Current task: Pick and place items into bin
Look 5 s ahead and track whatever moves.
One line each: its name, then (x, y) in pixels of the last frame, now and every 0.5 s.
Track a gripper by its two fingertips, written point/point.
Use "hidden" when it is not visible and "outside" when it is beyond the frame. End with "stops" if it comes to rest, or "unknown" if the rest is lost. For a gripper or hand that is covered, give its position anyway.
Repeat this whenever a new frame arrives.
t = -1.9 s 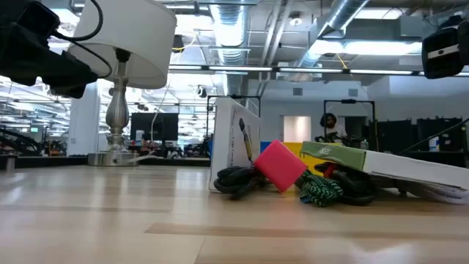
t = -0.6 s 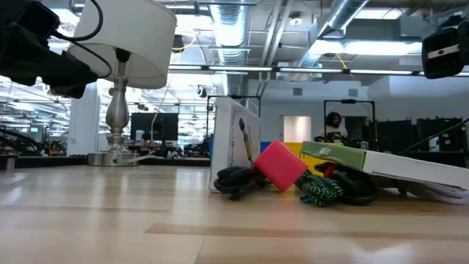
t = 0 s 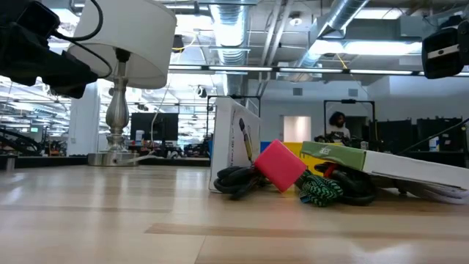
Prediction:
robot's left gripper: (95, 77)/(79, 69) (95, 77)/(79, 69) (110, 40)/(100, 28) outside outside outside (216, 30)/(229, 14) (220, 63)/(234, 50) (246, 47)/(263, 26) (254, 52)/(271, 33) outside

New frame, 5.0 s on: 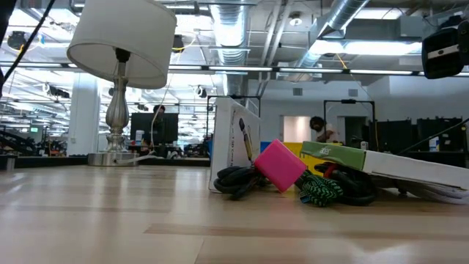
robot's left gripper: outside outside (264, 4)/outside (252, 39)/(266, 29) (248, 33)/(263, 23) (247, 50)/(264, 41) (242, 71)/(258, 64) (239, 71)/(253, 65) (237, 73)/(252, 66) (238, 72)/(253, 66) (240, 70)/(257, 64)

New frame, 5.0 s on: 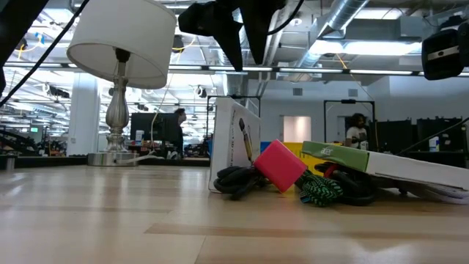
robot's left gripper: (240, 70)/(257, 64) (256, 66)/(273, 58) (252, 58)/(271, 48) (252, 69)/(269, 60) (227, 78)/(242, 74) (255, 75)/(271, 68) (229, 81)/(245, 72) (238, 81)/(254, 70) (256, 77)/(257, 76) (258, 67)/(259, 67) (241, 51)/(241, 51)

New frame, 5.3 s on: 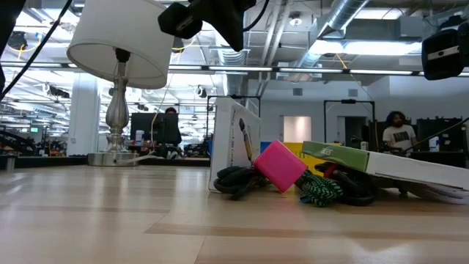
robot's left gripper: (240, 50)/(240, 50) (238, 54)/(248, 47) (250, 41)/(269, 26) (279, 37)/(293, 24) (260, 70)/(275, 62) (248, 75)/(262, 68) (241, 80)/(255, 74) (242, 90)/(256, 85) (241, 90)/(255, 85) (239, 92)/(253, 87) (236, 93)/(258, 86)

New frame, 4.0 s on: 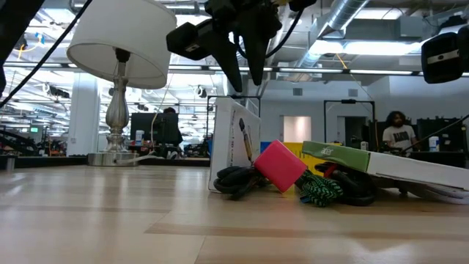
robot's left gripper: (241, 90)/(255, 85) (239, 92)/(253, 87) (236, 93)/(258, 86) (237, 99)/(261, 92) (239, 115)/(264, 109) (239, 116)/(264, 110) (239, 116)/(264, 110) (238, 120)/(262, 115) (238, 133)/(263, 130) (239, 133)/(261, 131) (248, 132)/(252, 132)

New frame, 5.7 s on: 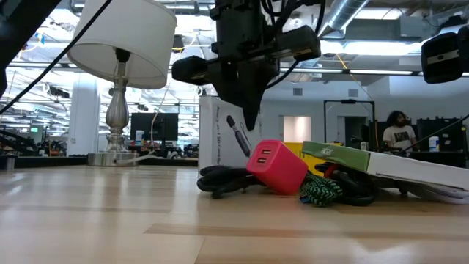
white card reader box: (231, 140) (230, 120) (234, 102) (237, 103) (238, 105) (238, 106) (237, 106) stops
robot's left gripper: (242, 130)/(247, 130) (240, 109)/(244, 109) (240, 88)/(243, 88) (240, 97)/(243, 96) (241, 97)/(244, 97) (239, 100)/(241, 99) (238, 100)/(241, 100) stops

